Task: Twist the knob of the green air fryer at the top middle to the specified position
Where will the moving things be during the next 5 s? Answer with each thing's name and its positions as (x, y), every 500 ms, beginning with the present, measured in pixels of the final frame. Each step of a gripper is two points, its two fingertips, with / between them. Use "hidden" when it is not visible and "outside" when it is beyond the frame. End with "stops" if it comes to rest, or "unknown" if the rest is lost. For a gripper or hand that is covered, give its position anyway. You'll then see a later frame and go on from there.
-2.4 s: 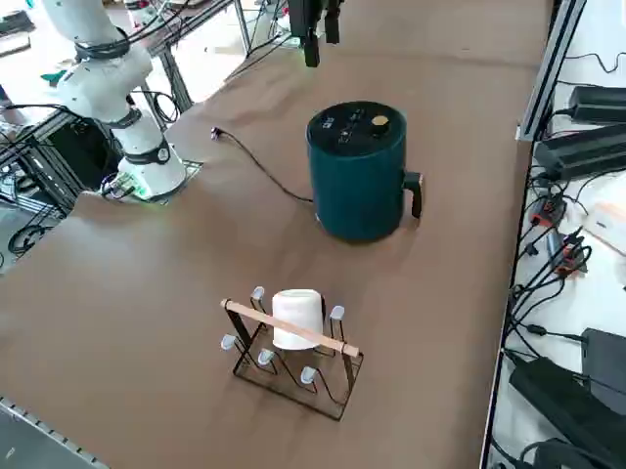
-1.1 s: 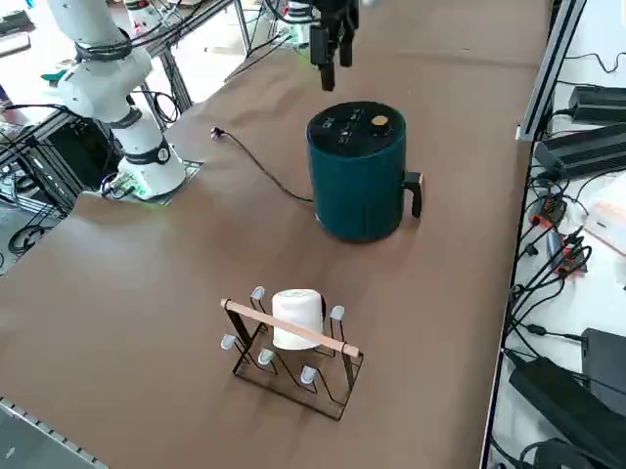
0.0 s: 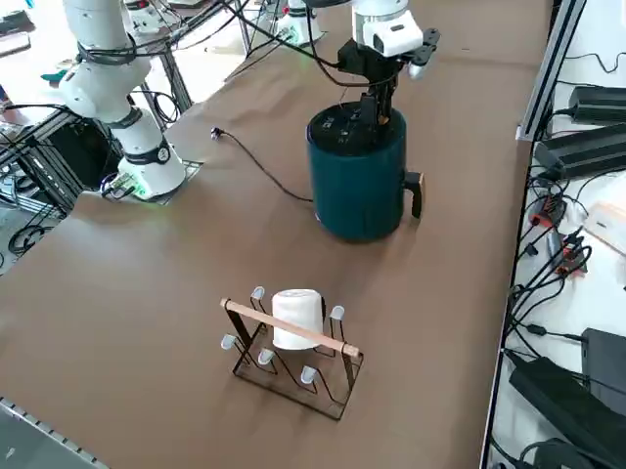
black robot gripper: (371, 139)/(384, 117) (373, 138)/(383, 118) (373, 136)/(383, 118) (374, 135)/(383, 118) (375, 135)/(382, 118) (375, 134)/(382, 118) (376, 134)/(381, 118) (377, 134)/(380, 118) (378, 135)/(379, 118) (380, 135)/(377, 118) (383, 135)/(375, 118)

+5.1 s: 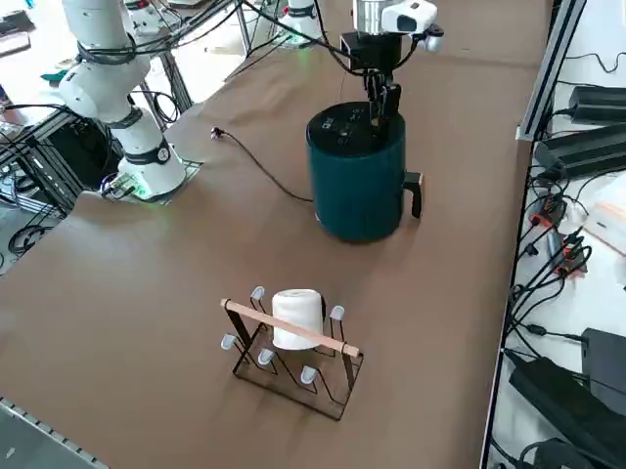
black robot gripper: (383, 135)/(375, 118) (385, 134)/(372, 120) (387, 132)/(370, 121) (389, 131)/(369, 122) (390, 130)/(367, 122) (391, 129)/(367, 123) (393, 129)/(365, 123) (395, 129)/(363, 122) (398, 128)/(360, 121) (392, 118)/(359, 106) (377, 98)/(358, 78)

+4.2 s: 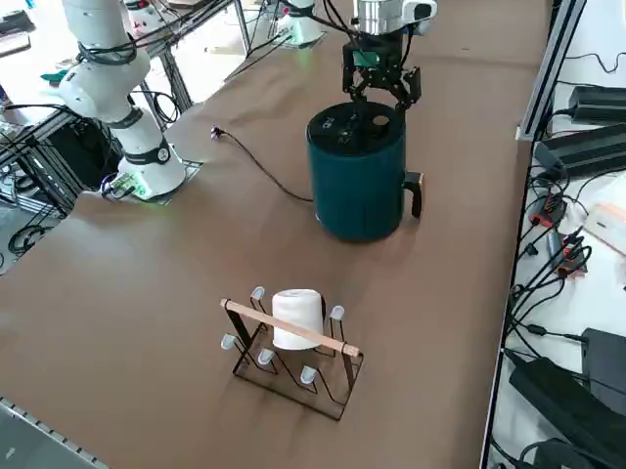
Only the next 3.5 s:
black robot gripper: (400, 128)/(359, 120) (385, 108)/(358, 92) (370, 87)/(357, 64) (348, 68)/(353, 43) (319, 51)/(345, 28) (314, 50)/(340, 27) (309, 50)/(335, 25) (304, 50)/(330, 23)

